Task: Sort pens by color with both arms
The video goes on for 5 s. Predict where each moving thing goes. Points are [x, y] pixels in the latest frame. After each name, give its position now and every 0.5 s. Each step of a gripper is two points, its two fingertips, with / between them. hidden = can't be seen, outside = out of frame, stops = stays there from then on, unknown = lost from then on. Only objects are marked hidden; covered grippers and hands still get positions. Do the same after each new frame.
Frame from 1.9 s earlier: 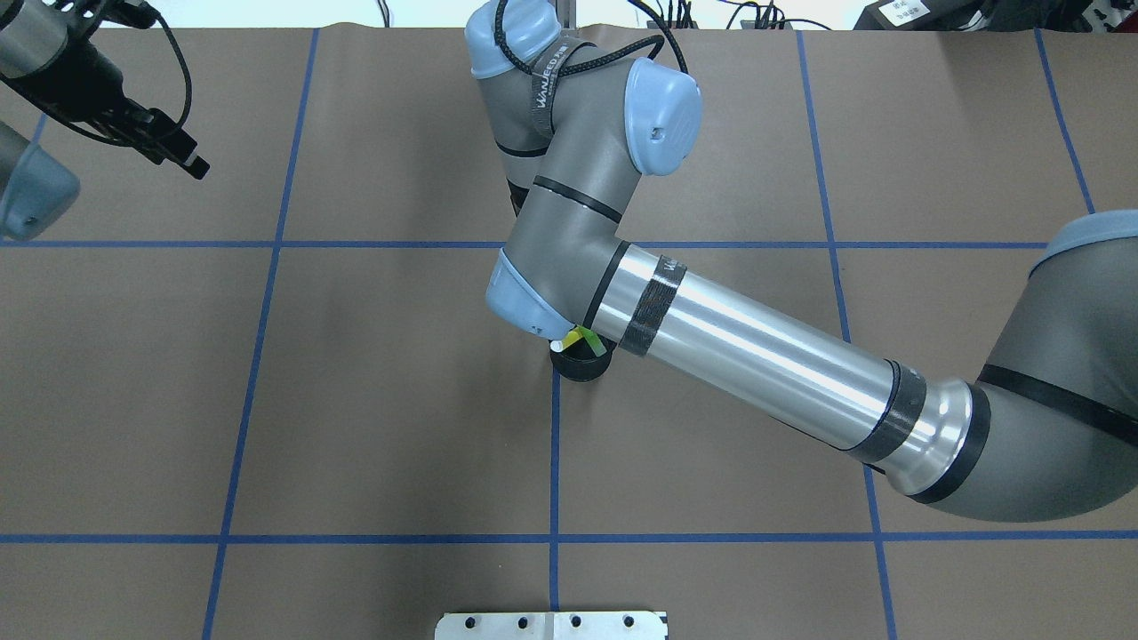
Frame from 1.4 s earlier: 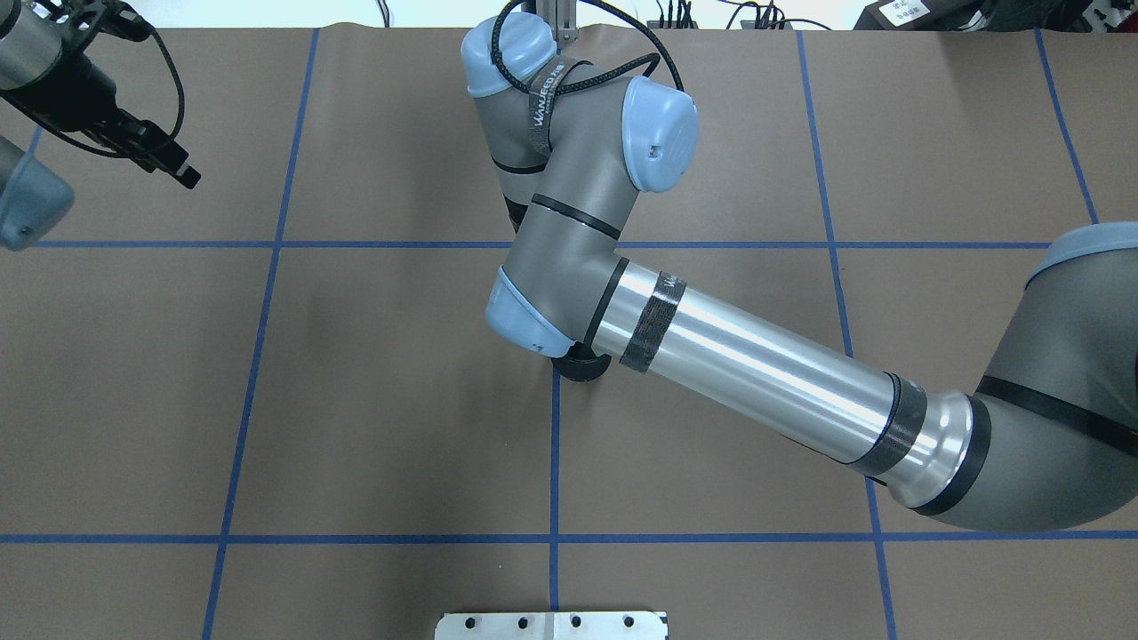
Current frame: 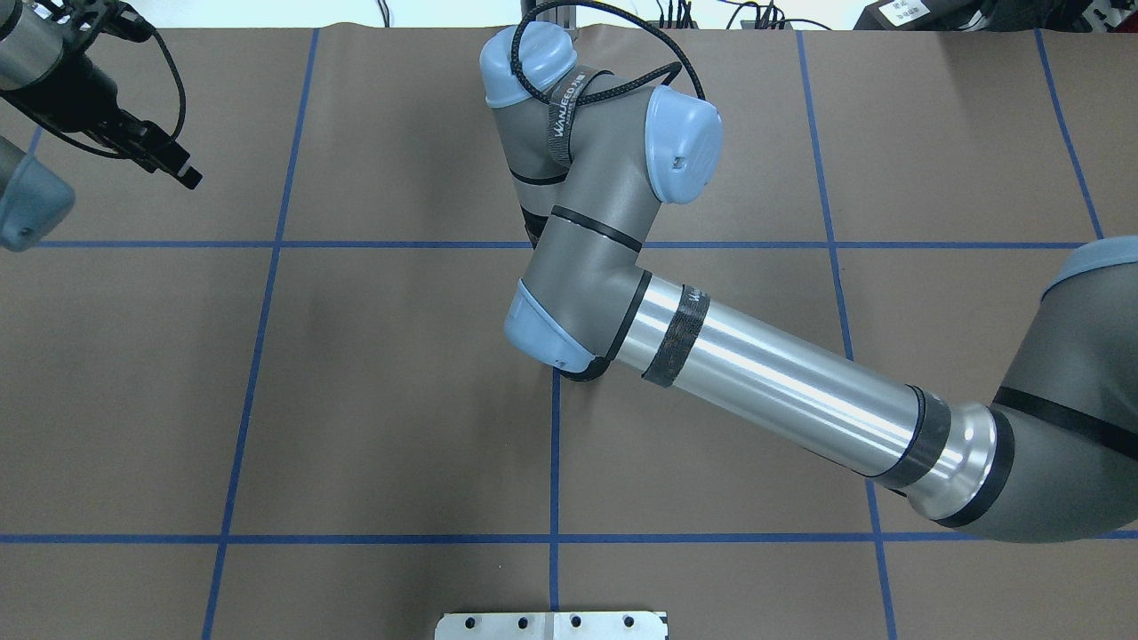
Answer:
robot's right gripper: [570, 295]/[599, 322] [575, 304]/[590, 319] [579, 310]/[586, 316] [576, 310]/[585, 318] [568, 310]/[585, 326] [561, 318]/[581, 337] [567, 326]/[576, 334] [563, 316]/[572, 325] [563, 288]/[573, 298] [535, 220]/[548, 230] [490, 158]/[506, 163]

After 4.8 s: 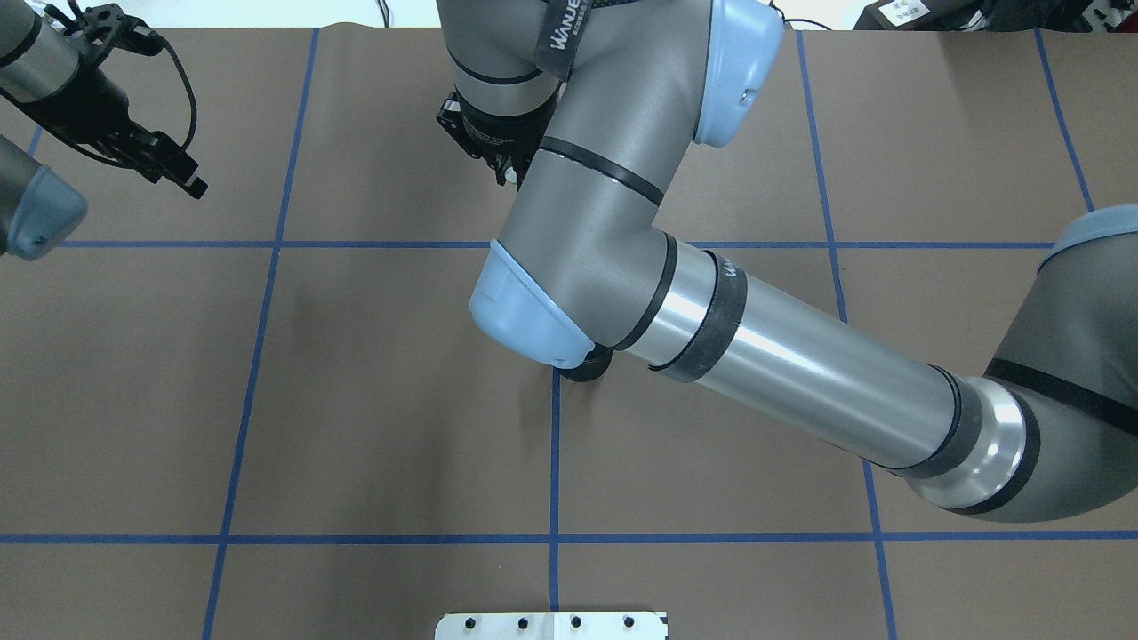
green marker: [523, 201] hidden hidden hidden hidden [537, 284] stops
robot's left gripper: [162, 178]/[202, 193] [155, 195]/[197, 207] [148, 203]/[190, 214] [143, 209]/[185, 220] [143, 210]/[184, 220] [143, 209]/[185, 220] [150, 201]/[194, 212] [188, 181]/[236, 184] [291, 207]/[342, 207] [406, 240]/[464, 251] [489, 261]/[552, 283]
robot's right gripper: [509, 181]/[525, 188] [486, 148]/[502, 150] [498, 194]/[511, 190] [515, 231]/[528, 225] [528, 237]/[540, 232] [524, 242]/[547, 232] [516, 249]/[575, 224] [589, 206]/[656, 189] [704, 157]/[772, 146] [788, 109]/[862, 106] [835, 95]/[910, 98]

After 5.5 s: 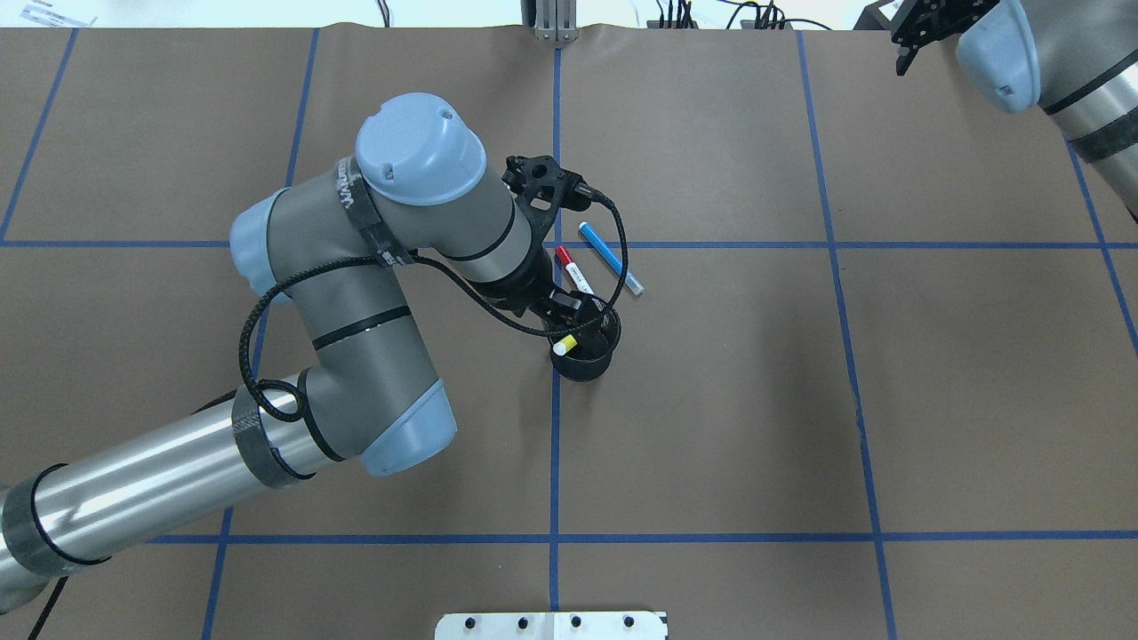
yellow marker: [574, 338] hidden [574, 338] [574, 338] [574, 338] hidden hidden hidden hidden [541, 261] [513, 245]
robot's left gripper: [525, 306]/[584, 332] [539, 338]/[589, 362] [549, 345]/[589, 366] [550, 342]/[585, 361] [553, 343]/[579, 357] [560, 345]/[576, 354] [561, 345]/[574, 352] [561, 344]/[572, 350] [543, 317]/[555, 324] [510, 261]/[523, 266] [479, 248]/[493, 250]
robot's right gripper: [900, 73]/[978, 82] [925, 69]/[1003, 82] [931, 73]/[1010, 86] [932, 72]/[1008, 85] stops

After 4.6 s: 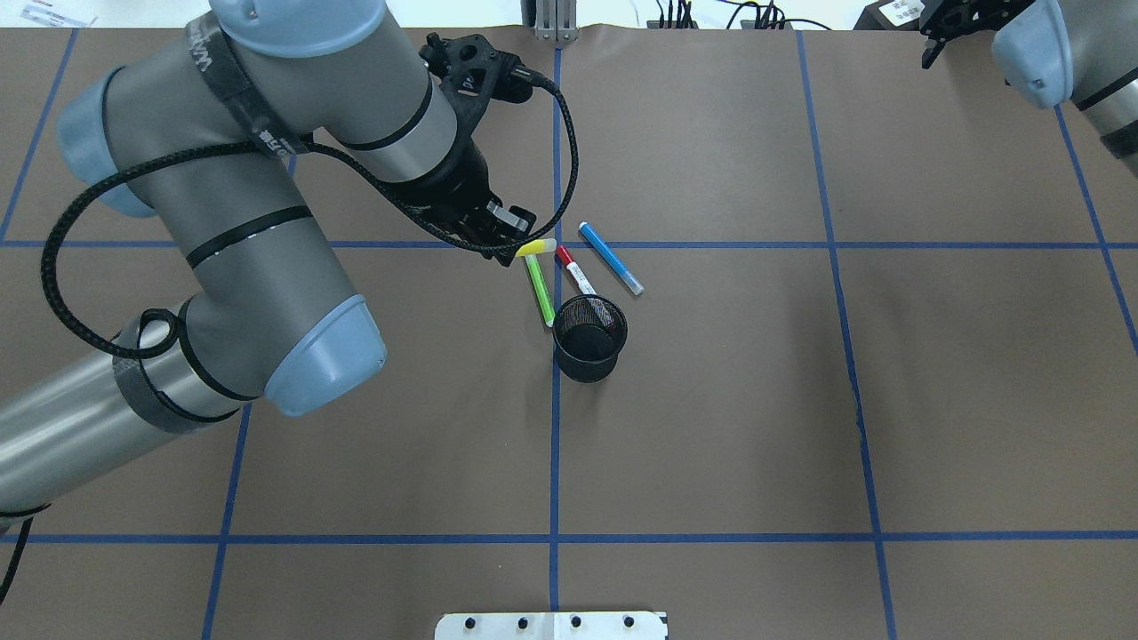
yellow marker: [530, 249] [506, 244] [498, 238] [492, 233] [497, 241] [506, 256] [513, 272] [519, 286] stops
robot's left gripper: [498, 252]/[511, 257] [477, 250]/[492, 250] [489, 246]/[502, 242] [493, 231]/[506, 226] [502, 252]/[514, 248] [504, 256]/[518, 252] [468, 257]/[526, 244] [375, 178]/[446, 171] [133, 72]/[203, 84] outside outside
robot's right gripper: [928, 66]/[1004, 80] [926, 65]/[1003, 80] [924, 65]/[1001, 80] [920, 66]/[997, 82] [919, 66]/[995, 82] [918, 66]/[995, 82] [917, 63]/[993, 79] [941, 35]/[1015, 49] [1036, 37]/[1103, 41] outside outside

